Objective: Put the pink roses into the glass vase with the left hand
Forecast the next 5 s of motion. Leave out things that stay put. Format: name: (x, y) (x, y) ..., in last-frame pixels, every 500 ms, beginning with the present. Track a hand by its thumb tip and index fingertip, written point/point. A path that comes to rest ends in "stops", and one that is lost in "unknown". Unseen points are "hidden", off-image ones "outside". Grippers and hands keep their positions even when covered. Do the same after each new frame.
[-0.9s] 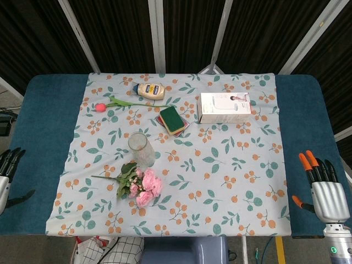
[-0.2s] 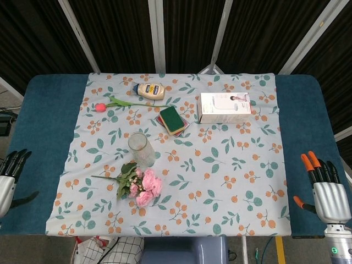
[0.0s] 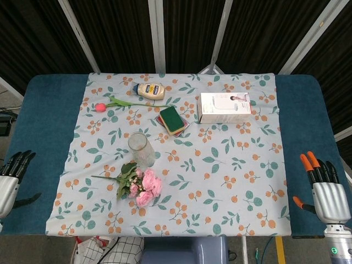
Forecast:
pink rose bouquet: (137, 184) (137, 184) (137, 184) (137, 184) (138, 186) (136, 193) (136, 195) (141, 194) (151, 177) (161, 153) (166, 122)
left robot hand: (41, 194)/(36, 153) (68, 194)/(71, 155) (100, 203)/(113, 168) (121, 205)/(136, 172) (131, 205)/(145, 177) (133, 202)/(145, 181) (134, 202)/(145, 183) (138, 200)/(149, 181) (143, 187)/(151, 161) (149, 167)/(153, 136) (156, 138)/(155, 106)

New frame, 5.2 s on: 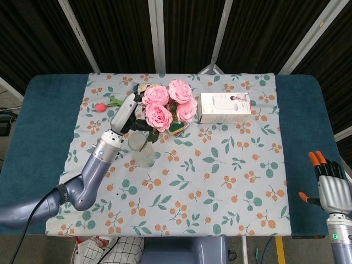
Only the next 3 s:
pink rose bouquet: (167, 109) (173, 94) (165, 105) (159, 114) (152, 119) (143, 129) (133, 141)
left robot hand: (158, 128)/(156, 96) (163, 114)/(161, 80) (155, 123)/(153, 90) (148, 130)/(147, 98) (140, 135)/(142, 103) (129, 142)/(143, 105) (113, 150)/(123, 107)

